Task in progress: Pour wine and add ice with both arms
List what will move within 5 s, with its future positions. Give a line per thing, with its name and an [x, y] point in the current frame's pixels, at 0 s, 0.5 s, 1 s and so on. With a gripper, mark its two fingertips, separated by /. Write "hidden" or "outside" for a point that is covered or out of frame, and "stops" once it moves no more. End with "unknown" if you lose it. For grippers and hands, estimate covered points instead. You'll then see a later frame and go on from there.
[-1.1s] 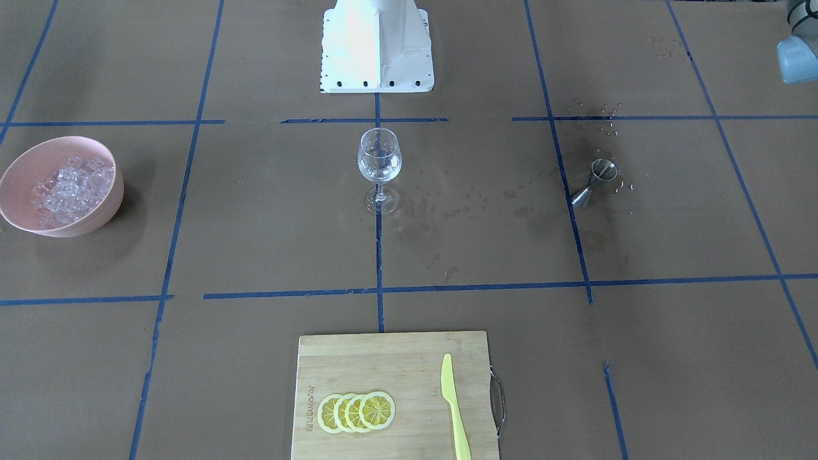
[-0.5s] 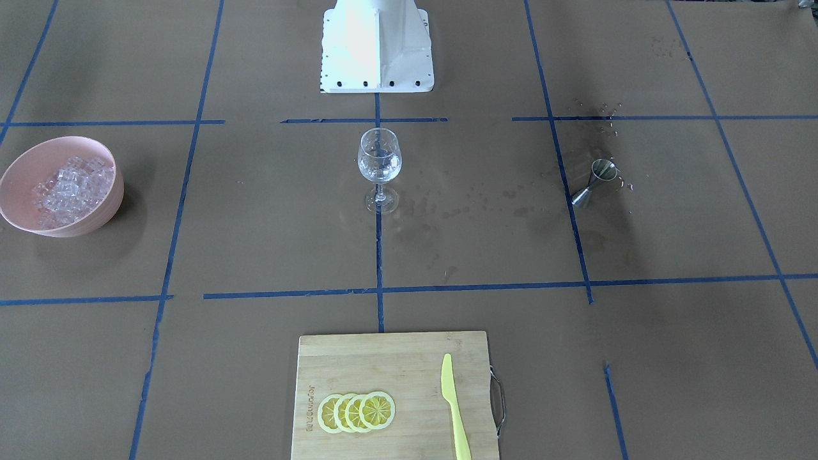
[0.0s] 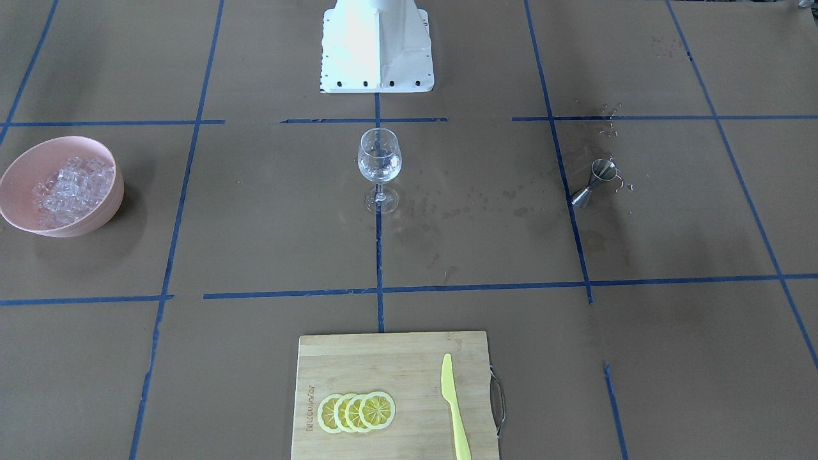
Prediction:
clear ice cube: [68, 184] [68, 184] [68, 184] [68, 184] [68, 184] [68, 184] [68, 184] [70, 182] [76, 176] [139, 164] [256, 145]
robot's right gripper: outside outside outside [70, 158]/[17, 165] [76, 175]/[29, 179] [82, 184]/[41, 189] [82, 187]/[51, 191] [76, 186]/[61, 188] [81, 174]/[66, 177] [147, 172]/[130, 173] [272, 145]/[256, 145]

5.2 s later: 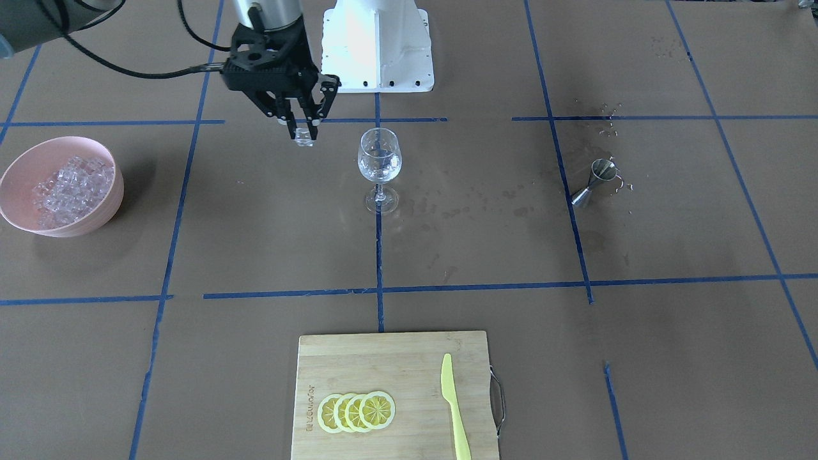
clear ice cube: [304, 137] [348, 133] [376, 135] [378, 147] [379, 159] stops
robot's right gripper: [314, 138]/[298, 138] [378, 135]/[362, 134] [387, 132]/[372, 132] [398, 131]/[363, 130] [381, 144]/[325, 144] [233, 200]/[166, 206] [49, 212]/outside outside outside outside outside

